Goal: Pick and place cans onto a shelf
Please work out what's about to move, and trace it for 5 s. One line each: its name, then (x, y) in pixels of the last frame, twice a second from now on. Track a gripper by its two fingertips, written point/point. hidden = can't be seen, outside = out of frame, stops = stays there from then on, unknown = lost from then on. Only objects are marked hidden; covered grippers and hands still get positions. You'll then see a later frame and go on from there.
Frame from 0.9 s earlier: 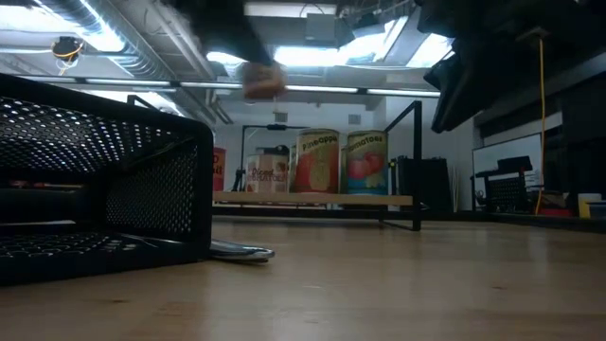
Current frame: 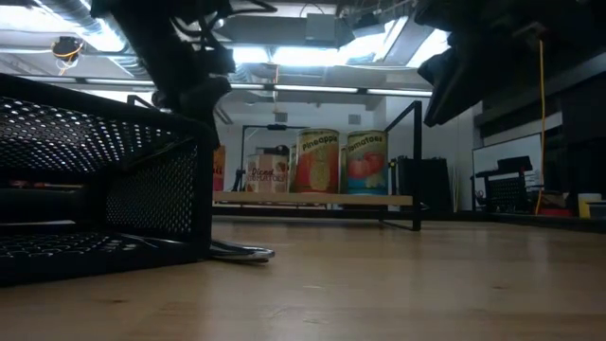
robot's left gripper: (218, 145)/(218, 146) (218, 165)/(219, 165) (218, 164)/(221, 165) (257, 120)/(258, 120) (221, 2)/(221, 2) (166, 28)/(166, 28) (145, 25)/(145, 25) (153, 55)/(153, 54) (154, 57)/(153, 57) stops
robot's right gripper: (437, 124)/(428, 127) (434, 122)/(425, 124) (434, 122)/(425, 124) (434, 122)/(425, 124) (433, 121)/(423, 123) (432, 120)/(422, 122) (430, 118)/(421, 121) (429, 117)/(420, 120) (433, 38)/(423, 50) outside outside

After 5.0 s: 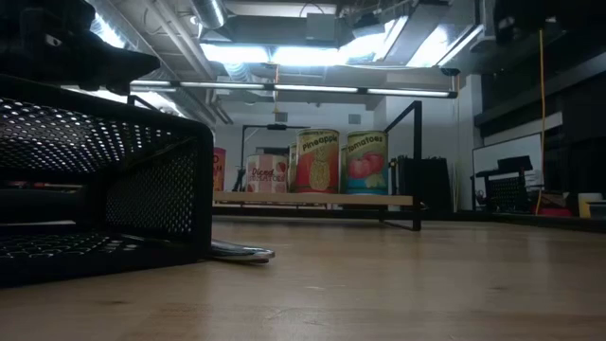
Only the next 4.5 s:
robot's right gripper: outside (493, 28)/(483, 34) (489, 43)/(481, 48) (472, 76)/(467, 78) (484, 91)/(475, 96) stops

